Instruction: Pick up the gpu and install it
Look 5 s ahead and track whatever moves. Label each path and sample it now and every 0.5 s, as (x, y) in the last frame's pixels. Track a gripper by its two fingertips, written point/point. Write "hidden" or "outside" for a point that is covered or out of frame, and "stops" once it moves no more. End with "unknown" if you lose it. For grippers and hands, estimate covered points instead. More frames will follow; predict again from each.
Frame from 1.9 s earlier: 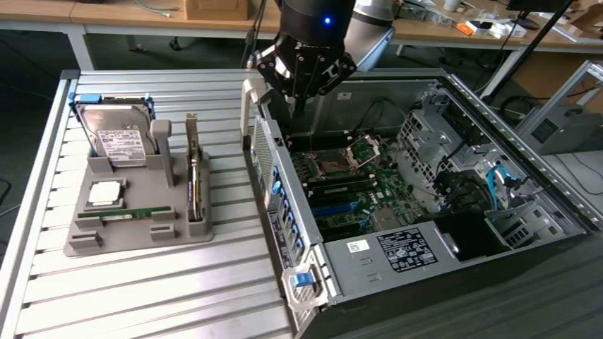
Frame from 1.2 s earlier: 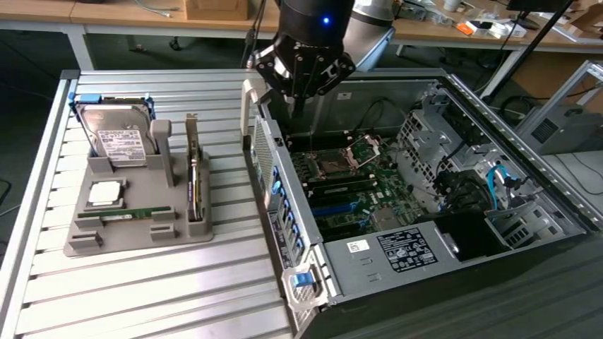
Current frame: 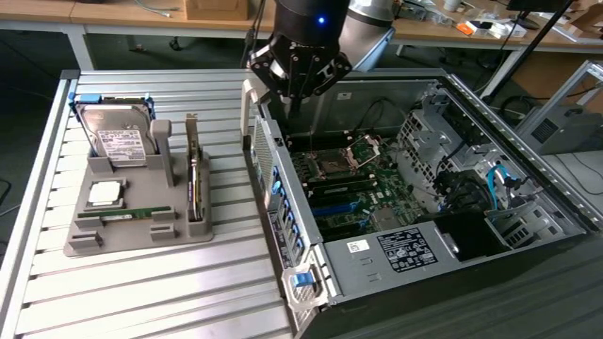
gripper: (291, 114)/(291, 114) (289, 114)/(289, 114) (288, 114)/(288, 114) (286, 114)/(286, 114) (284, 114)/(284, 114) (283, 114)/(282, 114) (281, 114)/(281, 114) (279, 114)/(279, 114) (277, 114)/(277, 114) stops

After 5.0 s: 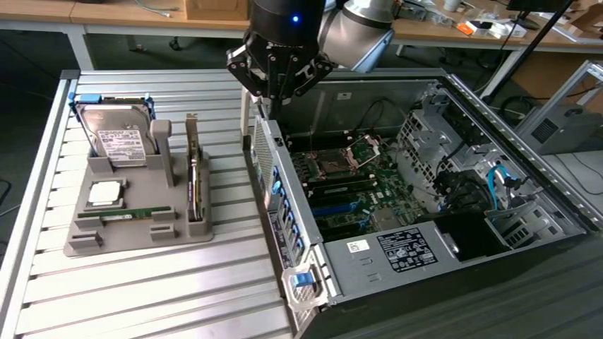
gripper: (273, 114)/(273, 114) (271, 115)/(271, 115) (269, 115)/(269, 115) (268, 115)/(267, 115) (266, 115)/(266, 115) (264, 115)/(264, 115) (262, 115)/(262, 115) (260, 115)/(259, 115) (257, 115)/(257, 115) stops

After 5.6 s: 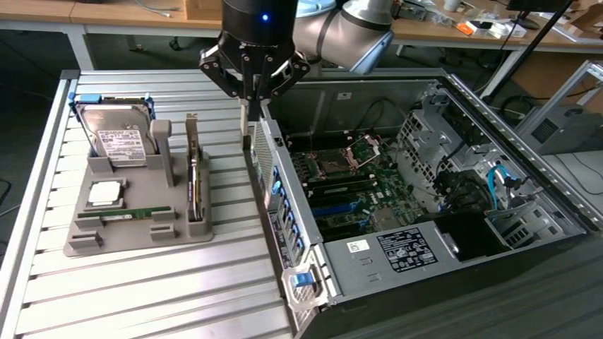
gripper: (252, 116)/(252, 116) (251, 116)/(250, 116) (249, 116)/(249, 116) (247, 116)/(247, 116) (245, 116)/(244, 116) (243, 116)/(242, 116) (241, 116)/(240, 116) (239, 116)/(238, 116) (237, 116)/(236, 116) stops

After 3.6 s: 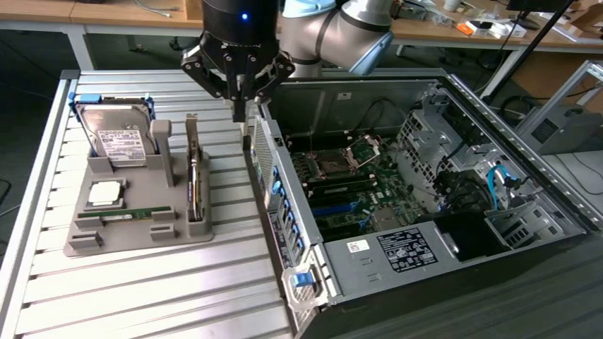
gripper: (238, 116)/(238, 116) (236, 117)/(236, 117) (234, 117)/(234, 117) (233, 117)/(232, 117) (231, 117)/(230, 117) (228, 117)/(228, 117) (226, 117)/(225, 117) (223, 117)/(223, 117) (222, 117)/(221, 117) stops

